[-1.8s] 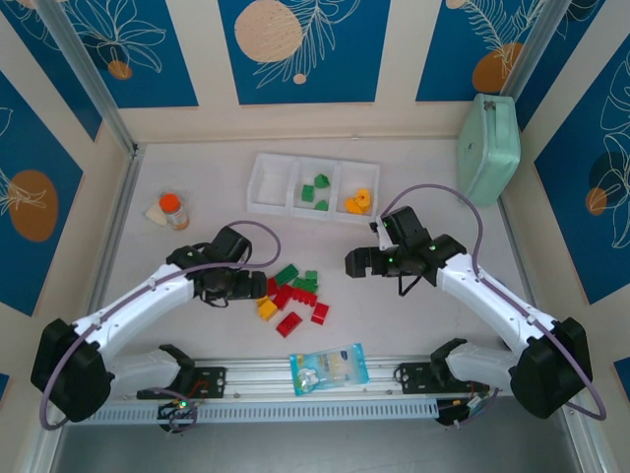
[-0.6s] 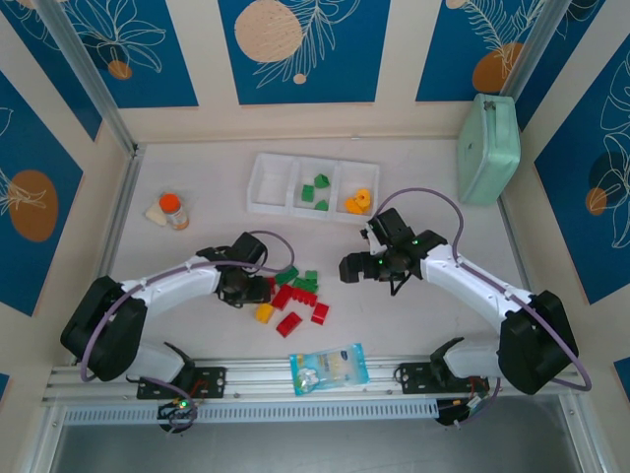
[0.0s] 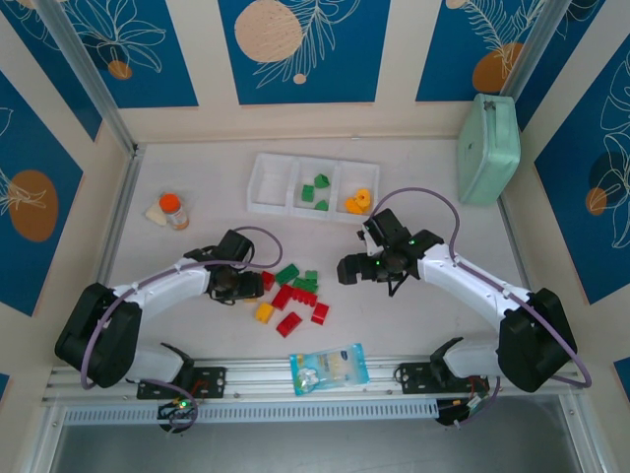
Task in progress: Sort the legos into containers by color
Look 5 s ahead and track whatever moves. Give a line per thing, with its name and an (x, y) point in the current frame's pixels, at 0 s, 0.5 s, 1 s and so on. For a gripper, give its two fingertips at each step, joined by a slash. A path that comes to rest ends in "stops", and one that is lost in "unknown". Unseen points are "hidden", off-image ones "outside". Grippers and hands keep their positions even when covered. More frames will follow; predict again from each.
small yellow brick: (250, 297) (246, 297) hidden hidden hidden hidden (349, 188) stops
robot's left gripper: (237, 293)/(257, 291) (241, 292)/(252, 291) (247, 246)/(257, 245) (311, 199)/(321, 198) (353, 171)/(361, 170) (350, 176)/(368, 171) (329, 172)/(361, 170) (265, 254)/(297, 258) (241, 302)/(267, 306) (251, 311)/(271, 315) (256, 316)/(270, 319)
robot's right gripper: (346, 276)/(377, 273) (348, 272)/(381, 269) (381, 244)/(416, 246) (387, 257)/(419, 263) (390, 272)/(418, 282) (390, 272)/(419, 281) (390, 275)/(417, 285) stops

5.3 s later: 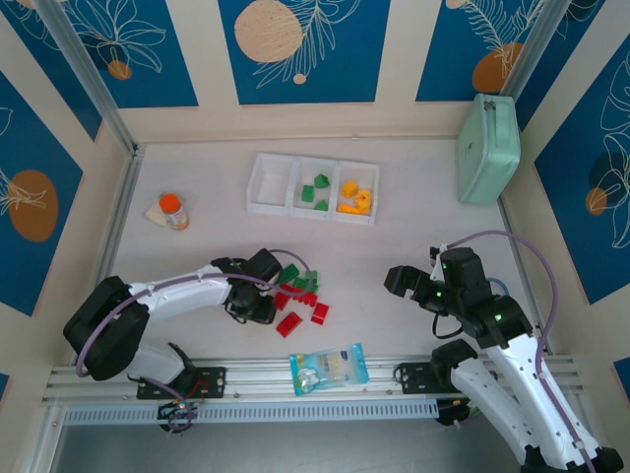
square yellow brick: hidden (266, 268) hidden hidden hidden (342, 203) stops
robot's left gripper: (258, 316)/(267, 318) (259, 273)/(269, 275) (320, 205)/(330, 208) (352, 194)/(361, 197) (341, 195)/(360, 201) (326, 189)/(352, 197) (268, 246)/(300, 258) (245, 268)/(272, 272) (252, 279)/(274, 282) (252, 281)/(274, 284) (254, 274)/(268, 275)
robot's right gripper: (390, 278)/(418, 290) (390, 277)/(418, 289) (389, 279)/(417, 291) (388, 278)/(416, 289) (385, 279)/(413, 290) (379, 284)/(407, 293) (377, 285)/(405, 294) (380, 284)/(409, 292) stops

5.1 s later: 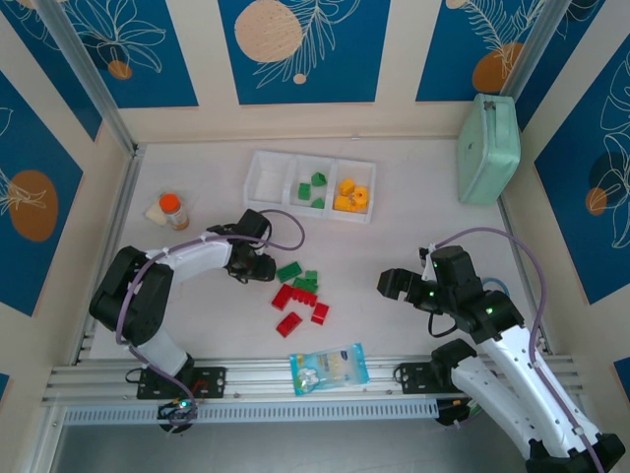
square red brick: hidden hidden (260, 264) hidden hidden hidden (269, 189) hidden (265, 181) stops
robot's left gripper: (255, 273)/(268, 275) (254, 269)/(266, 270) (246, 264)/(271, 266) (252, 265)/(267, 265) (252, 242)/(263, 242) (262, 172)/(273, 173) (260, 181)/(281, 180) (241, 210)/(270, 208) (260, 259)/(294, 259) (275, 270)/(308, 269) (277, 273)/(306, 271)
robot's right gripper: (383, 282)/(412, 291) (383, 282)/(412, 291) (383, 282)/(412, 291) (382, 282)/(412, 291) (382, 282)/(412, 291) (382, 282)/(412, 292) (379, 280)/(410, 290) (363, 283)/(395, 291) (356, 287)/(389, 294) (359, 297)/(392, 303) (362, 290)/(395, 295)

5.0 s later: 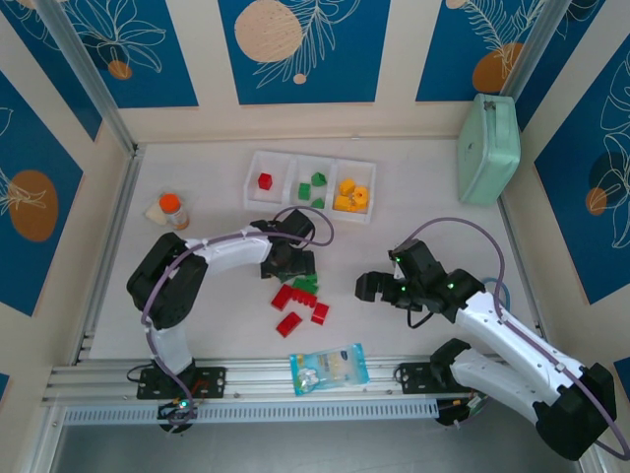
rectangular green brick: (288, 272) hidden hidden (286, 272) (286, 272) (279, 269) (278, 268) hidden hidden (304, 196) (305, 198)
robot's left gripper: (277, 273)/(306, 271) (268, 282)/(299, 279) (269, 282)/(296, 278) (279, 261)/(307, 268) (283, 262)/(304, 277) (272, 262)/(287, 270) (277, 270)/(286, 274) (282, 243)/(291, 246) (301, 191)/(310, 192) (295, 187)/(316, 189) (276, 201)/(308, 203)
robot's right gripper: (362, 290)/(395, 295) (364, 293)/(397, 298) (364, 293)/(396, 299) (365, 295)/(398, 301) (367, 297)/(400, 303) (368, 298)/(401, 304) (367, 296)/(400, 302) (369, 293)/(402, 299) stops

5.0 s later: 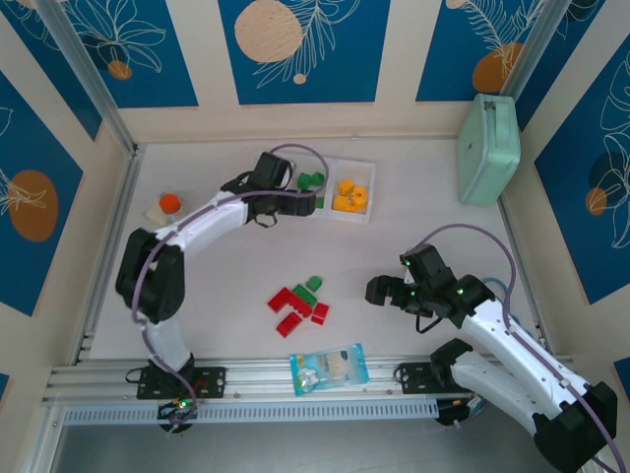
small green brick: (314, 283) hidden hidden hidden hidden hidden hidden hidden hidden (315, 187) (315, 187)
robot's left gripper: (276, 200)/(308, 203) (295, 252)/(323, 261) (306, 274)/(328, 286) (305, 282)/(323, 293) (305, 281)/(315, 287) (305, 274)/(313, 279) (291, 228)/(301, 232) (297, 178)/(306, 179) (305, 185)/(322, 185) (293, 175)/(321, 176) (248, 268)/(280, 271)

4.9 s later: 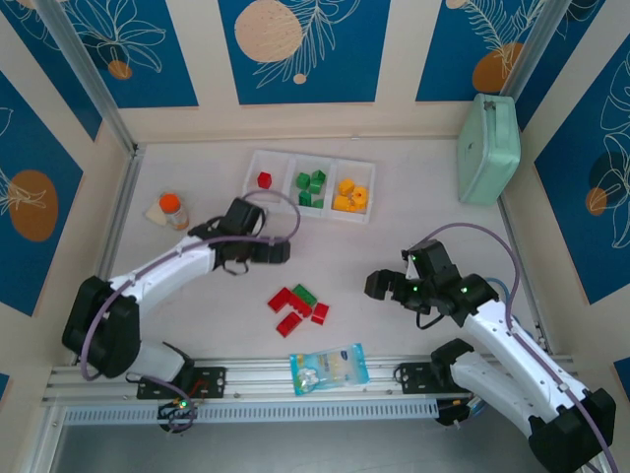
rectangular red brick: (280, 300) (280, 300) (280, 300) (277, 299) (270, 297) (259, 252) (267, 183) (273, 181) (274, 184) stops
robot's left gripper: (252, 250)/(284, 251) (249, 289)/(279, 295) (258, 299)/(283, 308) (268, 291)/(286, 297) (269, 292)/(278, 294) (256, 247)/(265, 247) (262, 181)/(271, 180) (265, 176)/(278, 175) (256, 184)/(284, 182) (270, 256)/(303, 260) (270, 295)/(301, 303)

